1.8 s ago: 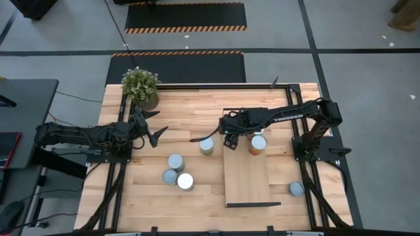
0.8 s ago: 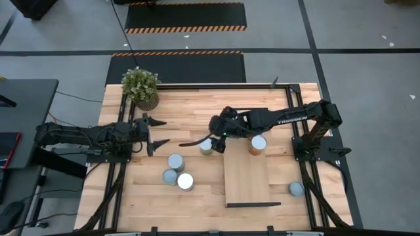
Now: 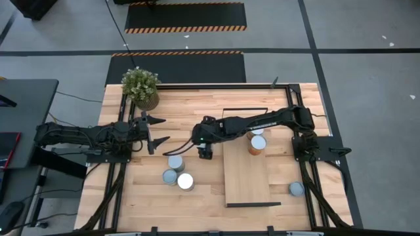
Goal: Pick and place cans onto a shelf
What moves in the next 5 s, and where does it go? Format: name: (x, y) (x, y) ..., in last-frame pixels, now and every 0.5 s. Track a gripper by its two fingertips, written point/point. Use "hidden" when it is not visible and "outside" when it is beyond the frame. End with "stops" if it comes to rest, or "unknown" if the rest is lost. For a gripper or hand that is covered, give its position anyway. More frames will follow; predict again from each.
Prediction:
robot's left gripper: (166, 121)/(170, 137) (166, 121)/(170, 137) (167, 121)/(171, 137) (167, 121)/(171, 136) (167, 121)/(171, 136) (167, 121)/(171, 136) (167, 121)/(171, 136) (167, 121)/(171, 137) (169, 123)/(171, 140) (172, 135)/(172, 152) (157, 141)/(161, 157)
robot's right gripper: (198, 147)/(200, 131) (205, 151)/(206, 135) (207, 151)/(208, 137) (217, 160)/(218, 145) (223, 159)/(226, 144) (230, 156)/(236, 141) (232, 151)/(238, 136) (228, 145)/(234, 129) (202, 161)/(204, 144) stops

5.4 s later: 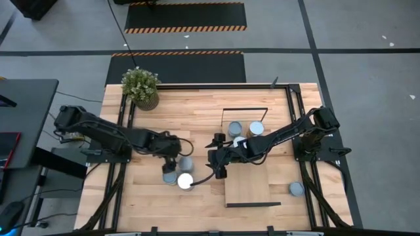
grey can with pale blue lid: (186, 165) (205, 167) (205, 167) (207, 166) (208, 165) (213, 166) (225, 169) (241, 175) (251, 172) (257, 167) (258, 160)
robot's left gripper: (175, 147)/(178, 163) (193, 146)/(194, 162) (194, 146)/(195, 162) (197, 148)/(198, 165) (199, 147)/(201, 163) (197, 147)/(198, 163) (195, 148)/(194, 163) (195, 149)/(194, 163) (195, 146)/(196, 160) stops
robot's right gripper: (206, 164)/(206, 147) (210, 166)/(210, 150) (209, 170)/(207, 153) (214, 170)/(213, 152) (208, 171)/(207, 153) (208, 169)/(207, 154) (220, 174)/(219, 157) (239, 183)/(240, 166) (248, 179)/(252, 162) (253, 172)/(258, 157) (255, 164)/(262, 149)

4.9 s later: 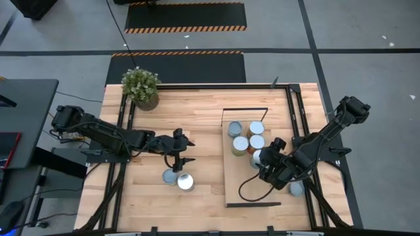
robot's left gripper: (195, 146)/(196, 159) (195, 146)/(196, 159) (195, 147)/(195, 160) (195, 147)/(195, 160) (195, 150)/(194, 164) (191, 150)/(189, 164) (184, 148)/(182, 162) (160, 161)/(157, 175) (174, 167)/(170, 182) (180, 171)/(175, 185) (182, 172)/(177, 186)
robot's right gripper: (256, 163)/(262, 149) (255, 167)/(262, 150) (255, 164)/(262, 147) (255, 164)/(262, 147) (250, 168)/(257, 150) (251, 169)/(257, 151) (252, 164)/(257, 148) (245, 164)/(250, 148) stops

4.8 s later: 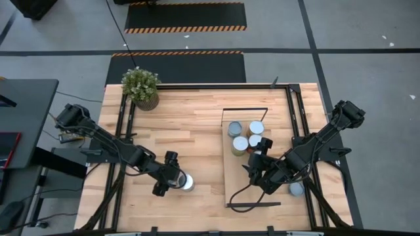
can with shiny white lid: (186, 182) (187, 183) (189, 183) (191, 184) (193, 184) (193, 184) (194, 186) (205, 179) (222, 167) (233, 164) (236, 164)
robot's left gripper: (181, 171)/(176, 186) (186, 174)/(181, 189) (191, 175)/(186, 189) (189, 175)/(185, 189) (188, 175)/(184, 189) (189, 172)/(183, 189) (194, 178)/(189, 195) (201, 175)/(197, 189) (223, 160)/(220, 174) (236, 157)/(233, 171) (236, 155)/(233, 173)
robot's right gripper: (243, 165)/(247, 148) (242, 165)/(247, 149) (241, 165)/(246, 149) (241, 166)/(246, 149) (241, 166)/(246, 149) (241, 166)/(246, 150) (241, 166)/(246, 150) (241, 166)/(245, 149) (246, 159)/(251, 141) stops

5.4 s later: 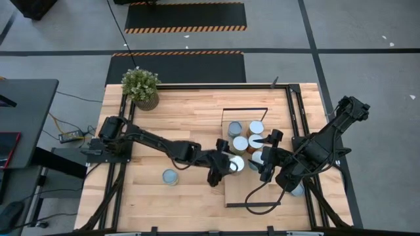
short can with blue-grey lid: (170, 177) (170, 177) (170, 177) (170, 177) (170, 177) (170, 177) (173, 175) (187, 173) (215, 175) (227, 179) (228, 182)
robot's left gripper: (235, 154)/(231, 172) (235, 146)/(233, 164) (220, 160)/(213, 178) (187, 173)/(179, 191) (160, 165)/(161, 183) (167, 169)/(169, 185) (174, 170)/(176, 184) (192, 168)/(193, 181) (222, 170)/(221, 184) (232, 174)/(228, 187) (234, 177)/(230, 191)
robot's right gripper: (248, 159)/(253, 141) (248, 159)/(253, 141) (247, 160)/(252, 142) (242, 166)/(247, 148) (239, 171)/(242, 152) stops

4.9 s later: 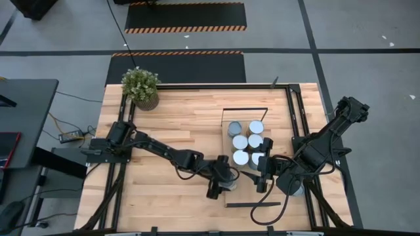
short can with blue-grey lid: (228, 182) (228, 182) (228, 182) (229, 181) (230, 180) (231, 180) (233, 182) (234, 182) stops
robot's left gripper: (233, 177)/(230, 190) (233, 176)/(230, 191) (235, 175)/(230, 193) (238, 177)/(233, 195) (241, 176)/(237, 194) (245, 176)/(241, 195) (247, 175)/(243, 194) (247, 174)/(243, 193) (238, 170)/(233, 189) (238, 168)/(233, 186) (241, 166)/(236, 185)

